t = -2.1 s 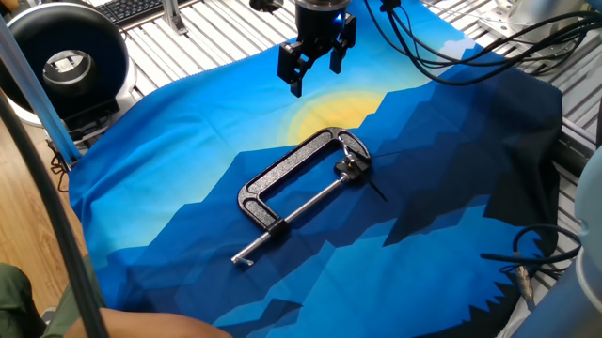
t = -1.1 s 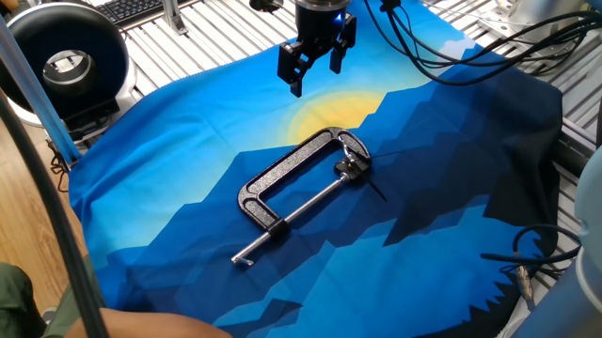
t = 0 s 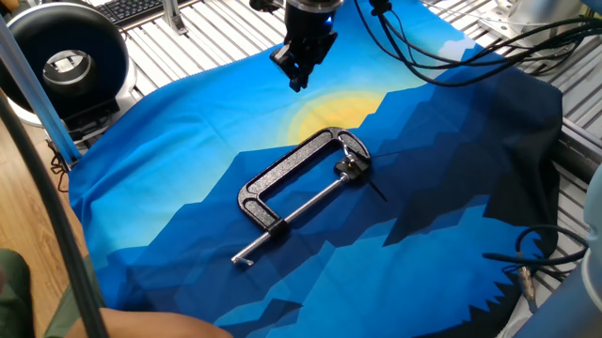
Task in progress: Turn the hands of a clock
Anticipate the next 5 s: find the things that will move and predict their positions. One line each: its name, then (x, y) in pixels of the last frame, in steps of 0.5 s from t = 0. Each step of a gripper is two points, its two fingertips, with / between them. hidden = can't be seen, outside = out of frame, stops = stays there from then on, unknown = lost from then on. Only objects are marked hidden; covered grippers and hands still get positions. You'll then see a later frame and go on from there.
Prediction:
gripper: (296, 87)/(297, 86) (301, 90)/(302, 90) (319, 98)/(320, 98) (333, 101)/(333, 100) (342, 100)/(342, 100) (352, 99)/(353, 98) (392, 104)/(392, 104) (403, 114)/(404, 114) (403, 118)/(404, 117) (379, 143)/(379, 143) (370, 159)/(370, 159)

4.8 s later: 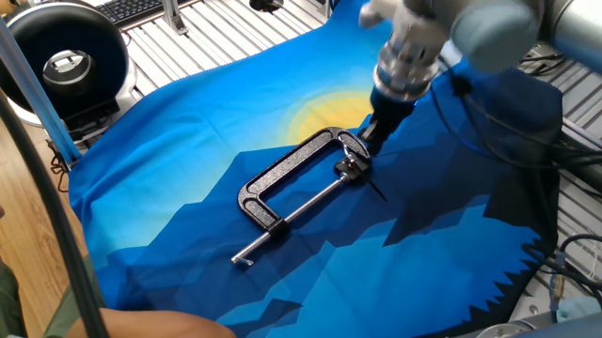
gripper: (370, 154)/(371, 154) (374, 162)/(375, 162) (379, 165)/(379, 165) (368, 163)/(369, 163) (360, 162)/(360, 162) (363, 160)/(364, 159) (372, 161)/(373, 160) (380, 175)/(380, 175) (390, 184)/(390, 184) (391, 193)/(391, 193) (382, 200)/(383, 200)

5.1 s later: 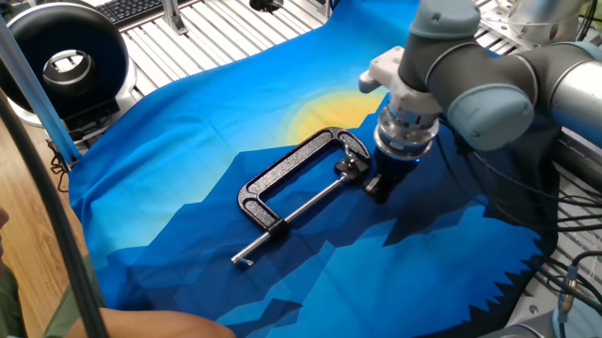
black clock hand: (367, 184) (357, 186) (348, 185) (341, 183) (337, 181) stops
gripper: (379, 201)/(379, 201) (364, 205)/(364, 204) (353, 200)/(354, 200) (344, 195)/(344, 195) (338, 191)/(338, 191) (335, 189)/(336, 188) (342, 190)/(342, 190) (360, 186)/(361, 185) (383, 170)/(384, 169) (390, 157)/(391, 157) (388, 141)/(388, 140)

